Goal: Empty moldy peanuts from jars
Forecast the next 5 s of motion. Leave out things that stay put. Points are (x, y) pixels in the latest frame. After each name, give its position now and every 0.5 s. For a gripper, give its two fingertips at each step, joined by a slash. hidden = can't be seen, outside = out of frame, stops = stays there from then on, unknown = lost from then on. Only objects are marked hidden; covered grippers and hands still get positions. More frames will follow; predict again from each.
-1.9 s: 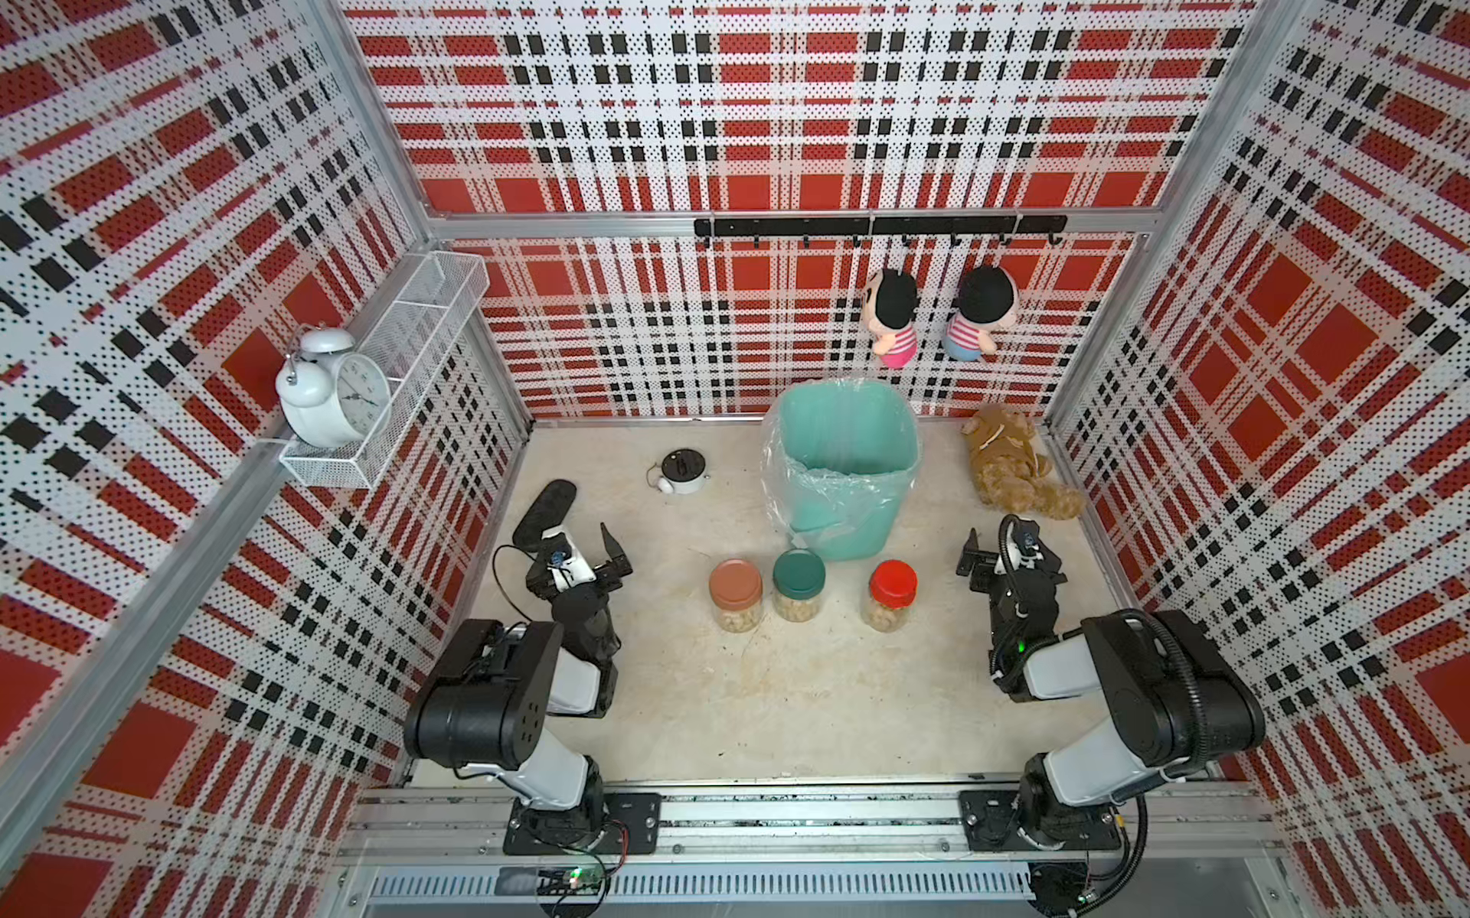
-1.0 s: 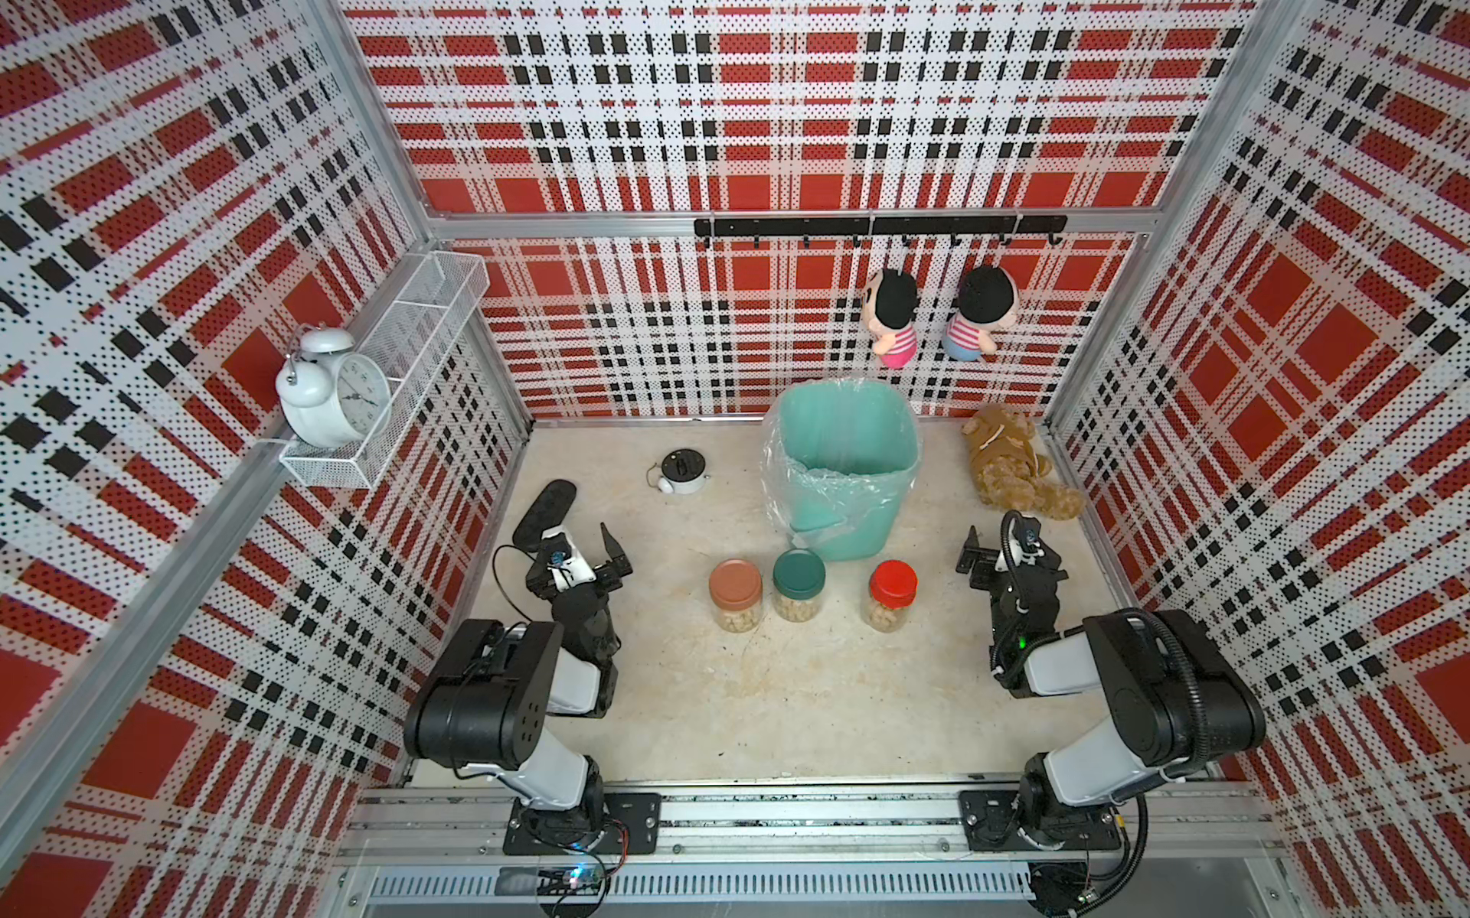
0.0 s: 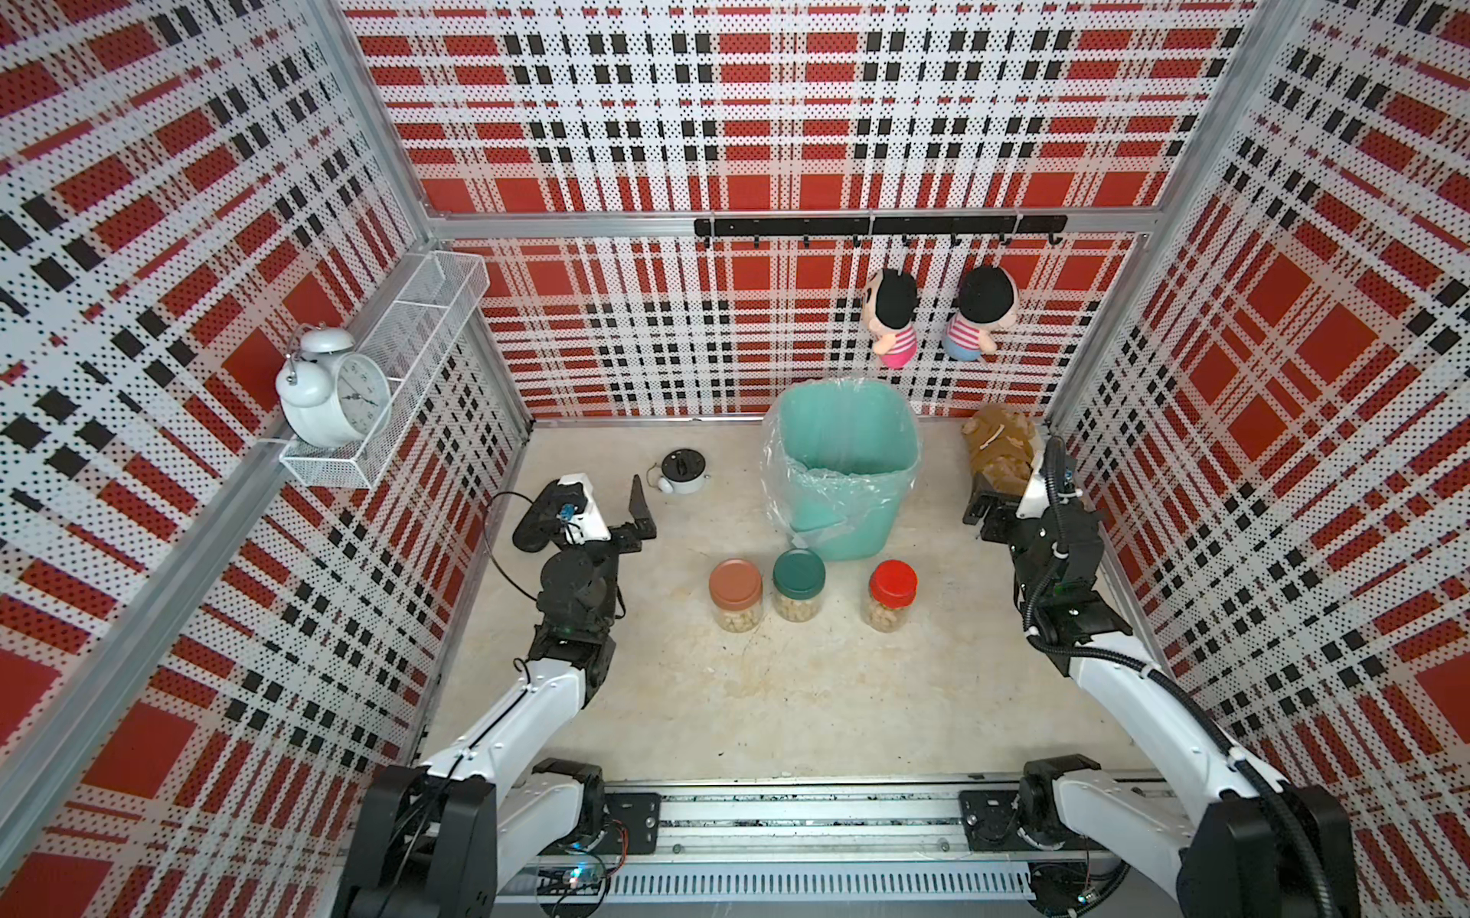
clear peanut jar: (889, 601) (889, 601) (889, 601) (888, 601) (887, 599) (885, 598) (883, 597) (887, 585) (891, 546) (861, 532) (843, 523)
red jar lid: (893, 583) (893, 583) (893, 582) (893, 581) (893, 581) (892, 579) (890, 577) (896, 567) (912, 532) (884, 512) (868, 500)
robot's left gripper: (575, 486)/(639, 480) (607, 487)/(670, 492) (617, 488)/(678, 495) (617, 490)/(678, 497) (617, 490)/(678, 497) (617, 490)/(678, 497) (618, 490)/(678, 497) (650, 479)/(706, 497) (756, 483)/(797, 531) (794, 503)/(822, 561) (820, 510)/(842, 571)
robot's right gripper: (975, 476)/(1039, 485) (905, 540)/(964, 538) (873, 587)/(932, 578) (873, 589)/(926, 581) (872, 587)/(920, 579) (871, 589)/(918, 582) (872, 588)/(911, 582) (877, 582)/(915, 567) (893, 551)/(929, 529) (873, 532)/(901, 507) (858, 522)/(882, 493)

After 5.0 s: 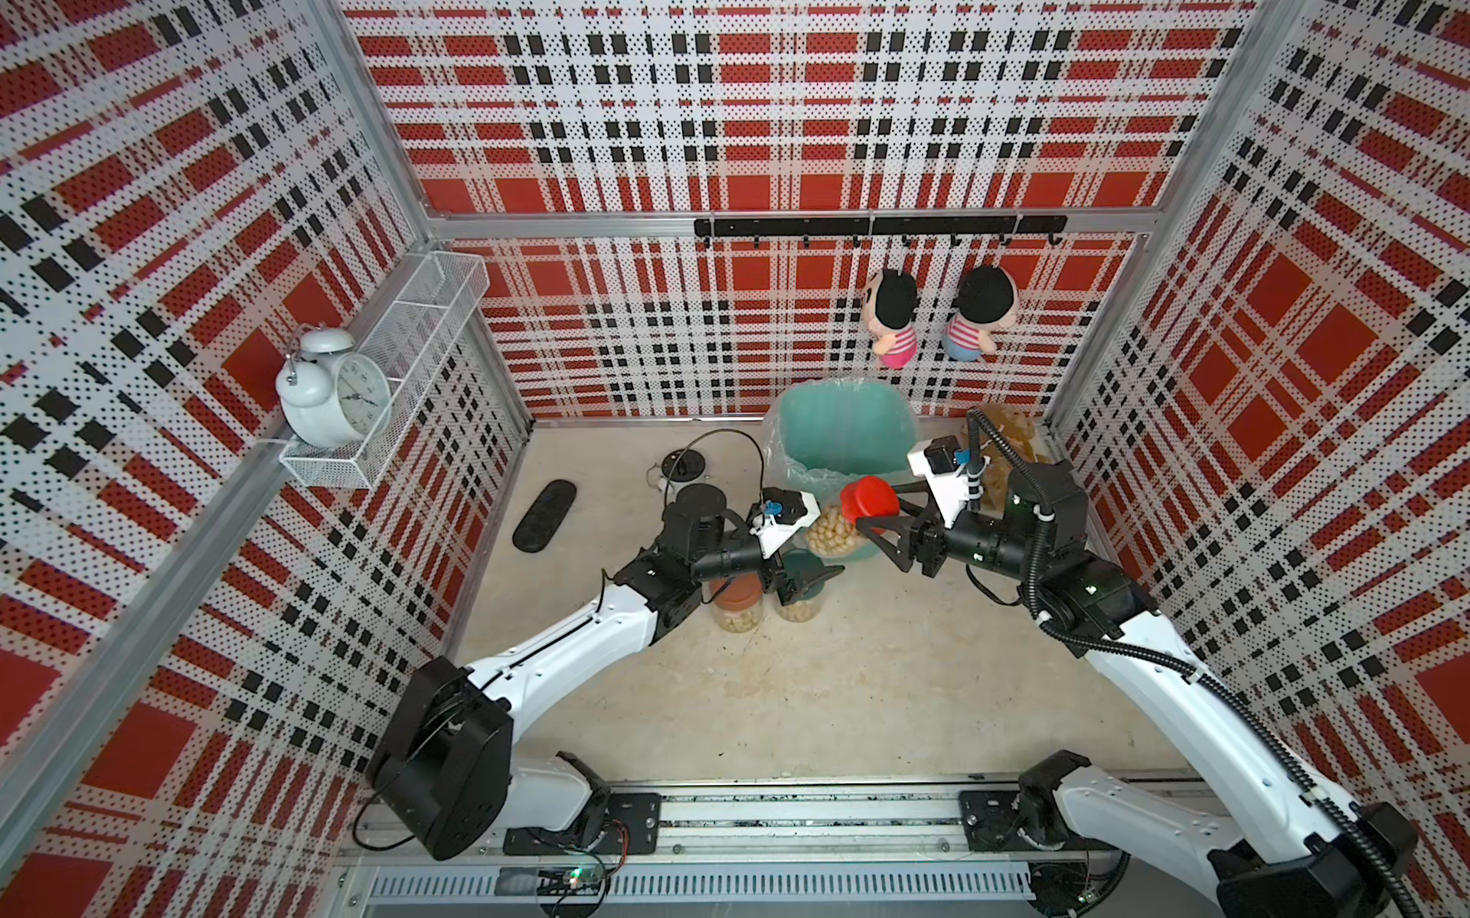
clear peanut jar: (843, 523) (831, 530) (827, 530) (825, 530) (825, 530) (822, 527) (819, 523) stops
red jar lid: (868, 500) (855, 507) (852, 509) (852, 509) (852, 509) (849, 505) (845, 501) (843, 498) stops
robot's right gripper: (858, 522)/(882, 493) (848, 529)/(868, 500) (845, 531)/(864, 502) (845, 532)/(863, 503) (845, 532)/(863, 503) (842, 532)/(866, 498) (840, 516)/(872, 491) (836, 508)/(864, 488) (834, 510)/(853, 492) stops

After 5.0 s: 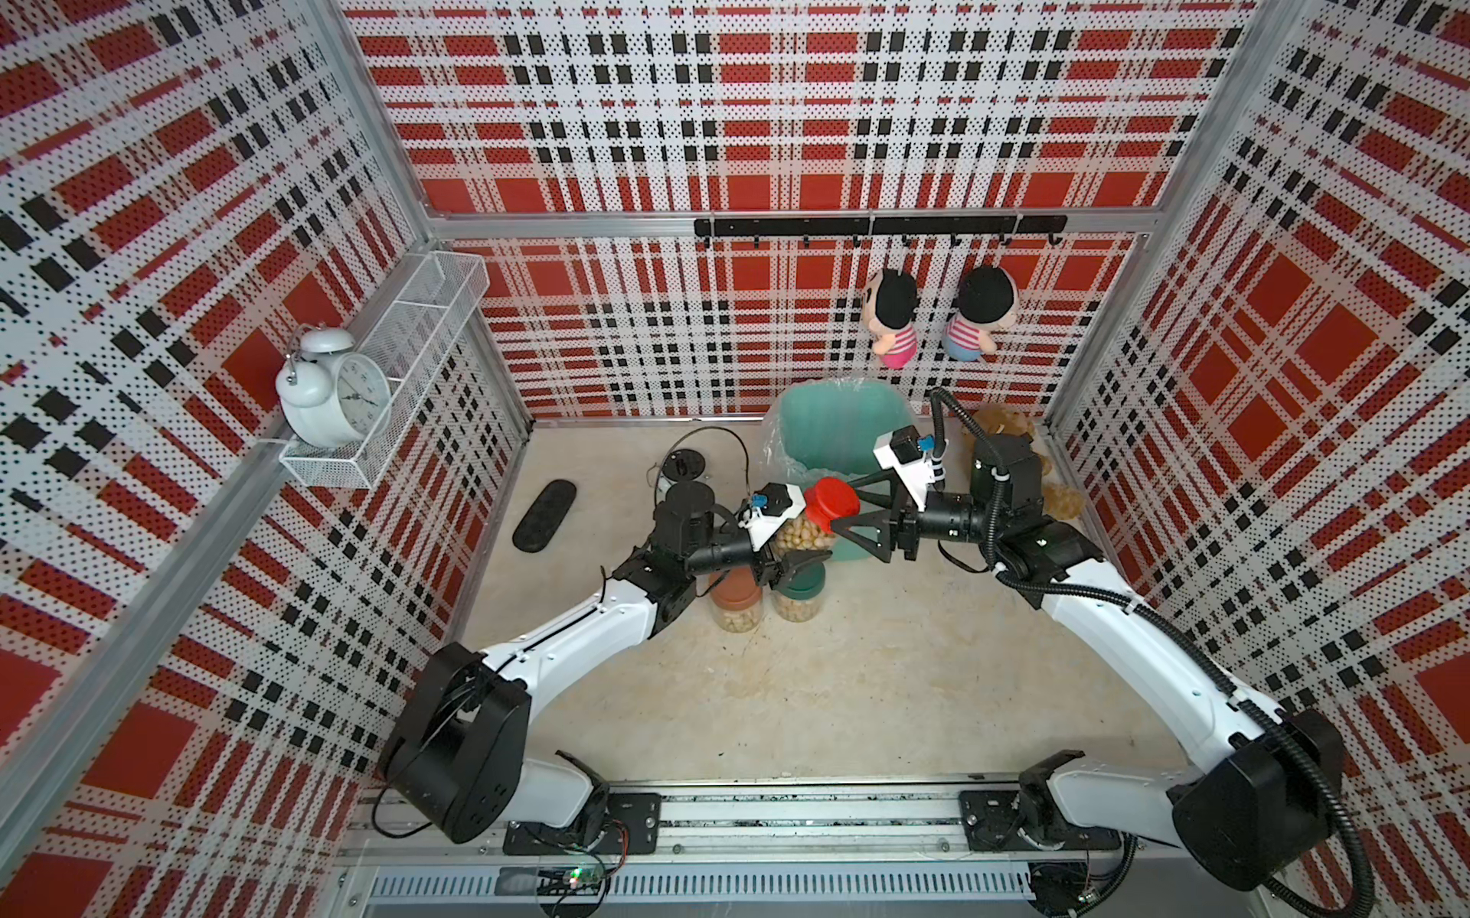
red jar lid: (831, 500) (831, 502) (831, 502) (830, 502) (830, 501) (832, 499) (834, 496) (826, 489) (815, 479) stops
robot's left gripper: (814, 512)/(831, 556) (813, 516)/(831, 559) (811, 511)/(831, 553) (810, 511)/(830, 552) (810, 512)/(830, 552) (814, 512)/(831, 556) (811, 509)/(828, 553) (793, 499)/(819, 539) (788, 486)/(818, 525) stops
robot's right gripper: (832, 526)/(844, 491) (837, 508)/(864, 473) (825, 505)/(857, 481) (813, 503)/(847, 483) (811, 501)/(835, 485) (829, 512)/(843, 484) (829, 513)/(833, 480) (836, 472)/(860, 436) (815, 469)/(853, 453) (800, 477)/(835, 465) (795, 475)/(819, 467)

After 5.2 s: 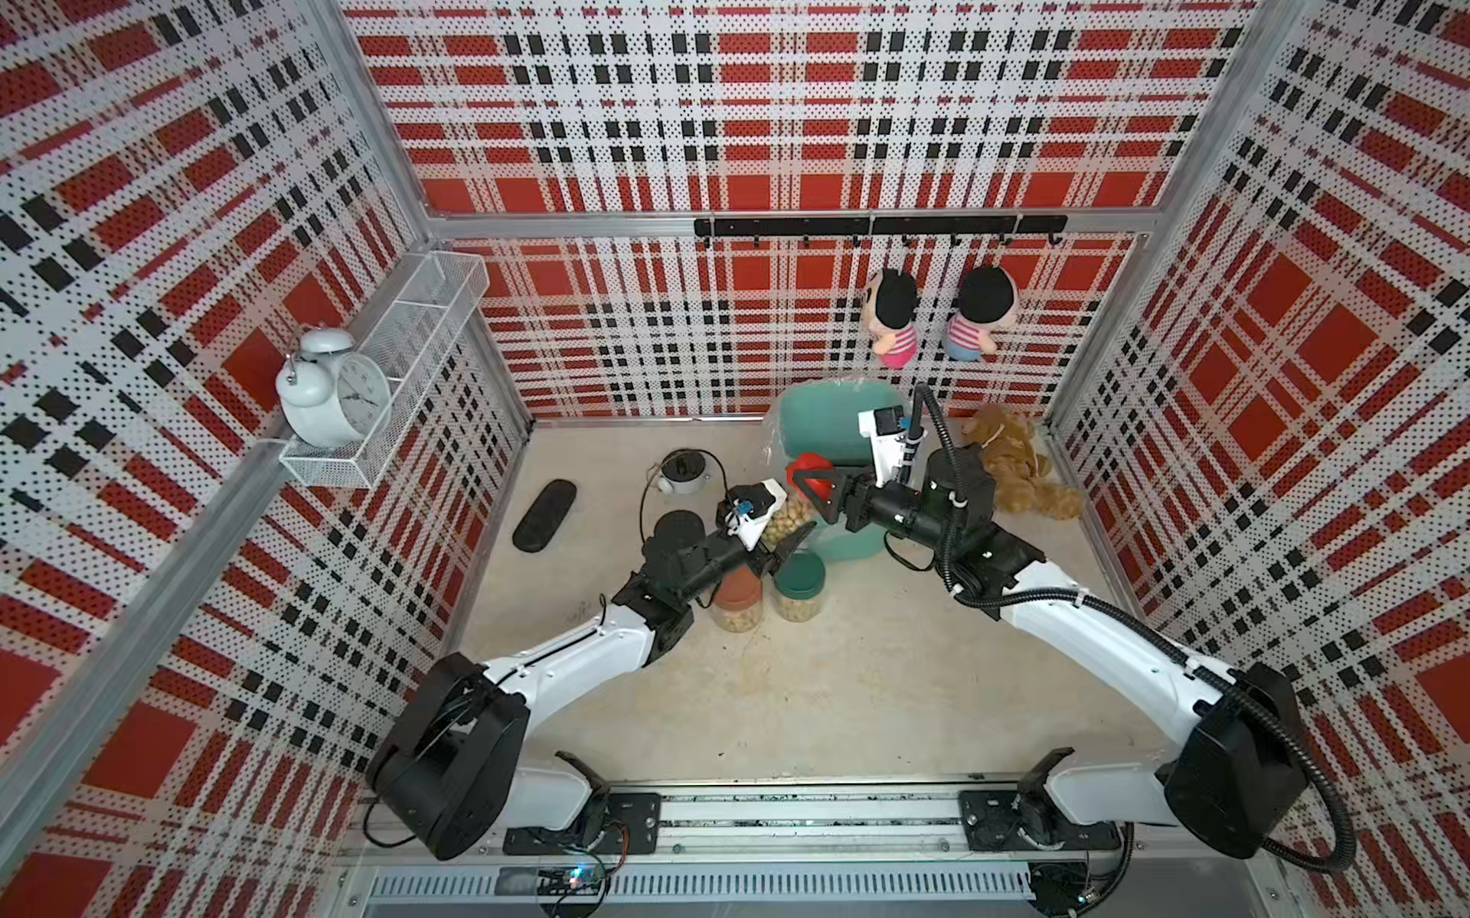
robot's right gripper: (794, 477)/(818, 467) (813, 498)/(823, 470) (820, 514)/(819, 474) (829, 458)/(855, 422) (800, 456)/(836, 439) (791, 464)/(818, 452) (788, 468)/(810, 456) (790, 488)/(803, 461) (795, 501)/(803, 457) (808, 458)/(836, 424) (784, 463)/(824, 445)

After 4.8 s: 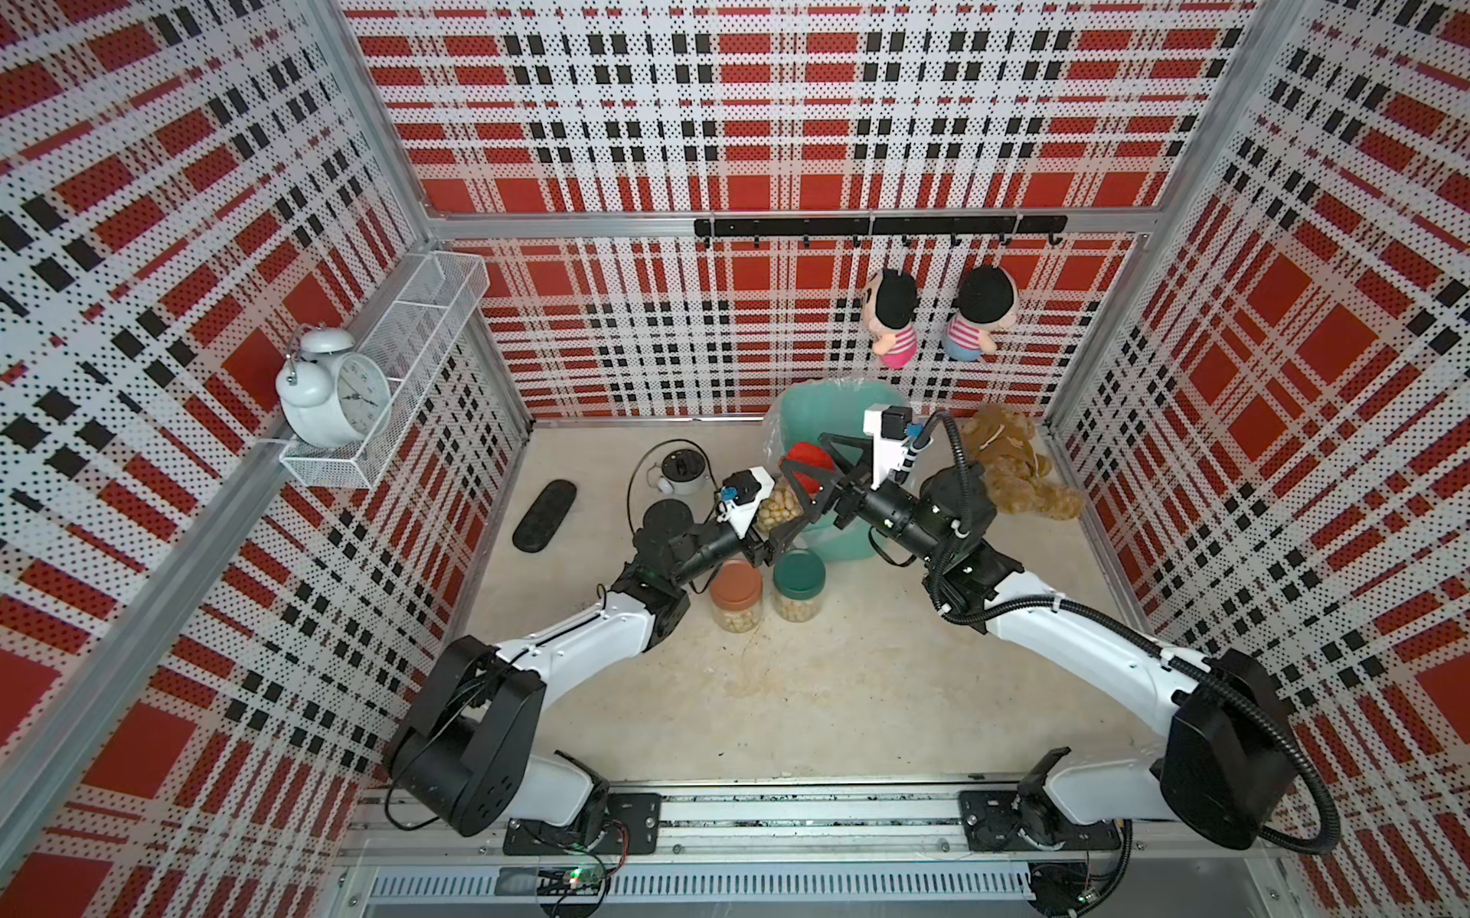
clear peanut jar: (783, 498) (779, 493) (779, 496) (779, 492) (779, 489) (781, 493) (765, 473) (772, 483) (780, 492) (787, 501) (797, 507)
red jar lid: (806, 468) (799, 461) (799, 468) (799, 465) (799, 461) (804, 464) (776, 441) (786, 450) (796, 460) (807, 470) (825, 477)
robot's right gripper: (785, 461)/(822, 438) (788, 458)/(806, 449) (793, 473)/(808, 449) (812, 495)/(811, 459) (817, 458)/(841, 414) (784, 465)/(826, 441) (794, 457)/(797, 455) (795, 481)/(829, 448) (784, 458)/(818, 434) (785, 461)/(803, 446) (810, 483)/(812, 453)

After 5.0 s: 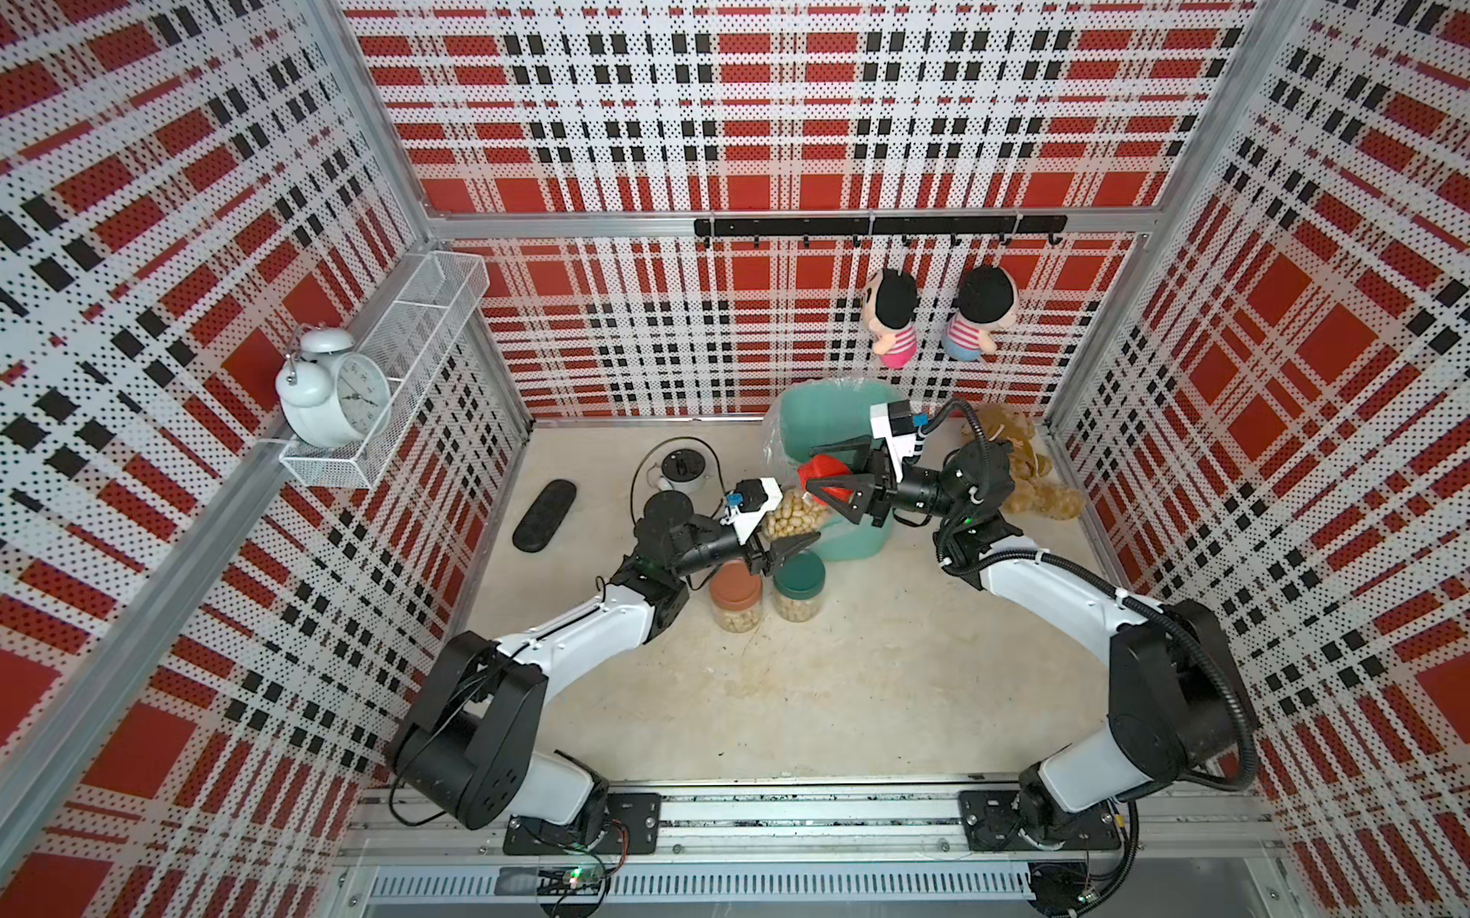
clear peanut jar: (797, 507) (796, 505) (792, 498) (790, 496) (787, 496) (786, 497) (787, 502) (791, 503) (796, 503) (784, 491) (774, 480)
red jar lid: (825, 477) (823, 480) (817, 469) (813, 463) (812, 461) (813, 461) (817, 465) (844, 445) (876, 420) (914, 481) (915, 567)
robot's left gripper: (797, 492)/(817, 534) (797, 497)/(815, 537) (788, 484)/(813, 522) (783, 480)/(811, 517) (781, 478)/(810, 515) (779, 479)/(807, 516) (785, 487)/(810, 526) (787, 487)/(811, 527) (789, 494)/(812, 533) (775, 483)/(802, 519) (760, 470)/(790, 505)
robot's right gripper: (810, 483)/(812, 453) (837, 488)/(828, 430) (829, 442)/(851, 403) (800, 459)/(834, 441) (789, 463)/(810, 454) (787, 467)/(806, 455) (795, 478)/(808, 456) (808, 471)/(817, 447) (853, 422)/(868, 395) (891, 494)/(919, 476) (880, 576)/(912, 570)

